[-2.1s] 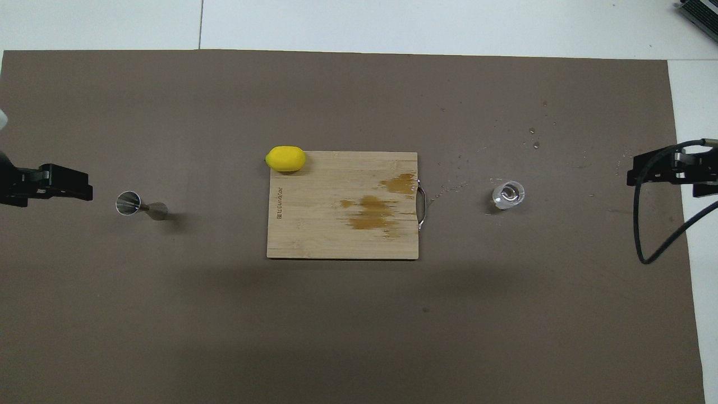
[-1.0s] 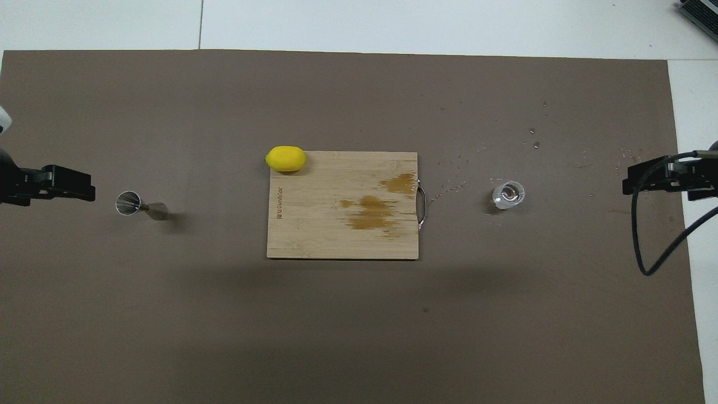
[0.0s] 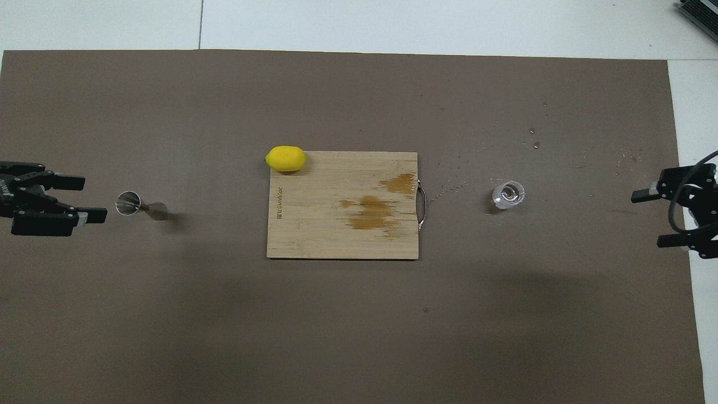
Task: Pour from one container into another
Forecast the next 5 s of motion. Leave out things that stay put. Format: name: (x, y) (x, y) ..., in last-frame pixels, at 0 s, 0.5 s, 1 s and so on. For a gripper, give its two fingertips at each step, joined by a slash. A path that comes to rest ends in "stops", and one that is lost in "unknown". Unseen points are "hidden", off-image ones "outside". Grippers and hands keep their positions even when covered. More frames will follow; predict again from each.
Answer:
robot's left gripper: (102, 213)/(81, 183) (93, 207)/(86, 168) (114, 206)/(114, 163) (114, 217)/(113, 172) (132, 224)/(131, 181) (136, 229)/(135, 187) (132, 228)/(129, 186) (133, 225)/(129, 183) stops
robot's right gripper: (659, 239)/(634, 198) (626, 226)/(624, 176) (601, 217)/(605, 172) (581, 202)/(590, 160) (534, 206)/(540, 168) (523, 215)/(527, 177) (514, 218)/(516, 180) (509, 218)/(511, 181) (506, 218)/(508, 181) stops

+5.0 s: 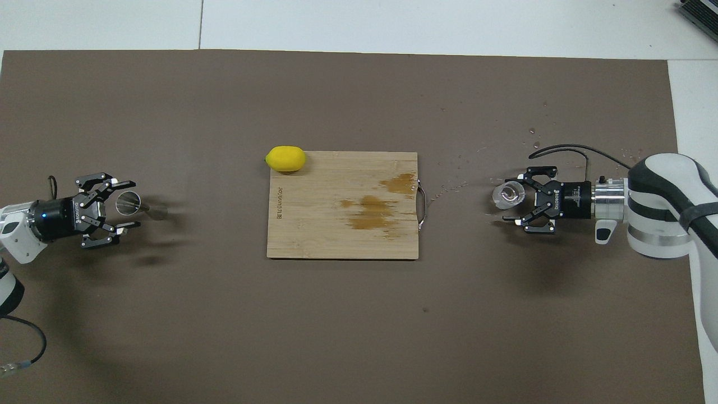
metal jigger: (133, 204) (133, 204) (136, 204) (148, 200) (172, 193) (217, 191) (274, 194) (328, 195) (334, 196) (340, 199) (341, 200)
clear shot glass: (508, 195) (507, 198) (507, 198) (515, 187) (511, 181) (490, 184) (477, 187) (471, 188) (461, 189) (439, 188) (419, 187)
robot's left gripper: (137, 221)/(133, 185) (139, 217)/(136, 188) (142, 213)/(140, 191) (149, 209)/(147, 186) (181, 202)/(181, 178) (213, 200)/(214, 174) (294, 208)/(295, 183) (343, 204)/(339, 180) (345, 203)/(340, 180) (353, 207)/(347, 184) (353, 207)/(348, 185)
robot's right gripper: (503, 216)/(505, 182) (500, 208)/(501, 188) (500, 207)/(501, 187) (506, 198)/(508, 176) (507, 188)/(509, 165) (478, 199)/(479, 175) (470, 201)/(471, 177) (463, 202)/(464, 179) (458, 203)/(458, 179) (432, 201)/(433, 178) (412, 200)/(413, 176)

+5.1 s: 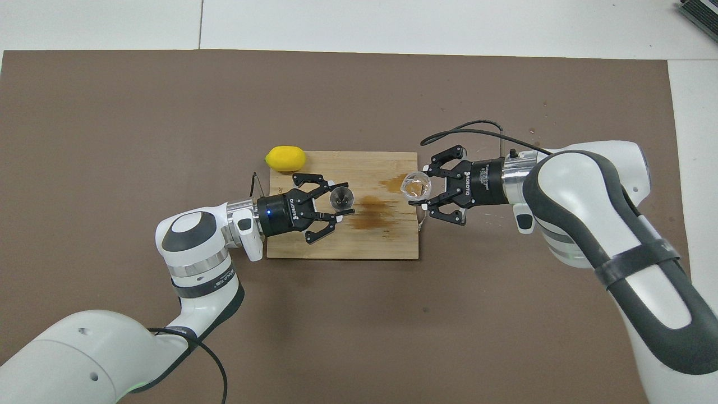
clear shot glass: (416, 187) (408, 185) (395, 189) (382, 190) (375, 188) (373, 186) (369, 186) (365, 184) (362, 187) stops
robot's left gripper: (353, 207)/(348, 184) (349, 217)/(339, 176) (334, 209)/(322, 168) (289, 213)/(280, 172) (255, 219)/(247, 178) (239, 225)/(232, 183) (216, 227)/(211, 184) (190, 236)/(187, 194) (165, 249)/(161, 208) (138, 262)/(127, 224) (107, 269)/(86, 234)
robot's right gripper: (411, 201)/(412, 177) (404, 199)/(404, 175) (390, 202)/(391, 178) (380, 203)/(380, 178) (373, 203)/(372, 178) (373, 200)/(373, 176) (370, 199)/(369, 174) stops

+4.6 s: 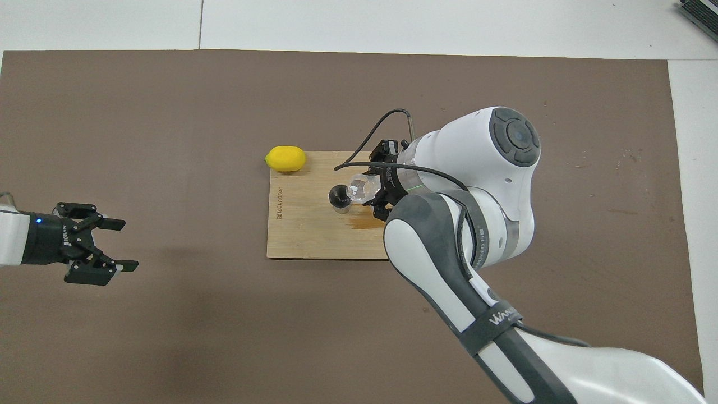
clear shot glass: (362, 190) (360, 191) (357, 191) (356, 191) (358, 190) (358, 189) (357, 178) (381, 163) (416, 148) (453, 138) (507, 168)
robot's left gripper: (134, 263)/(122, 226) (99, 270)/(76, 236) (75, 265)/(39, 238) (86, 262)/(39, 250) (73, 259)/(21, 247) (46, 248)/outside (27, 237)/outside (1, 230)/outside (19, 220)/outside (45, 183)/outside (69, 172)/(10, 177)
robot's right gripper: (368, 201)/(366, 176) (366, 198)/(365, 173) (359, 202)/(357, 178) (365, 204)/(363, 179) (366, 202)/(364, 178) (366, 201)/(364, 177) (363, 193)/(362, 169) (361, 174)/(363, 148) (393, 148)/(396, 122) (446, 153)/(448, 127) (500, 182)/(501, 156)

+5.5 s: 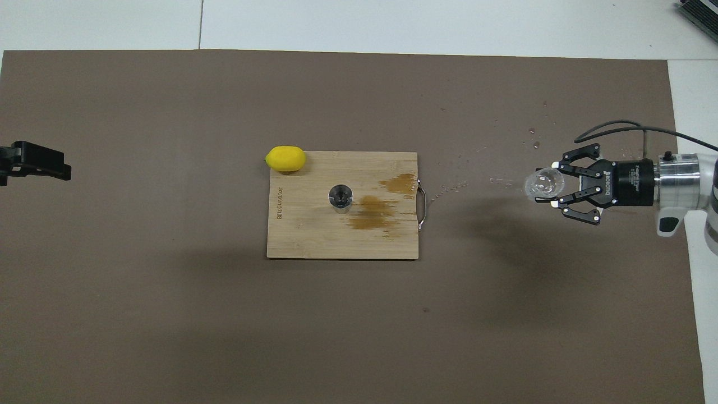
clear shot glass: (544, 185) (549, 198) (537, 200) (523, 198) (515, 200) stops
robot's right gripper: (536, 197)/(536, 173) (543, 211)/(542, 188) (531, 211)/(530, 189) (517, 207)/(517, 185) (507, 210)/(507, 189) (507, 212)/(506, 191) (513, 219)/(513, 182) (523, 213)/(522, 172) (556, 213)/(547, 170) (587, 208)/(559, 172) (626, 185)/(584, 161)

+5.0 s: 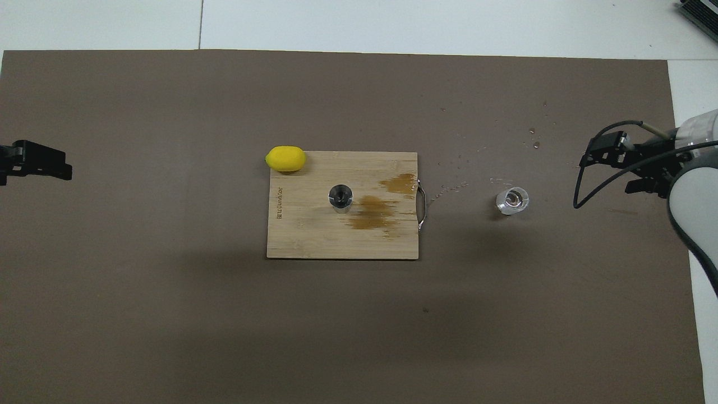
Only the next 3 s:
robot's left gripper: (64, 172)/(3, 177) (64, 171)/(3, 178) (64, 171)/(3, 177) (68, 170)/(7, 177) (69, 169)/(8, 177) (68, 170)/(6, 178) (64, 186)/(2, 194)
robot's right gripper: (626, 185)/(584, 161) (652, 182)/(599, 166) (687, 199)/(630, 180) (681, 195)/(622, 180) (687, 190)/(624, 181) (702, 193)/(639, 182) (703, 193)/(641, 183)

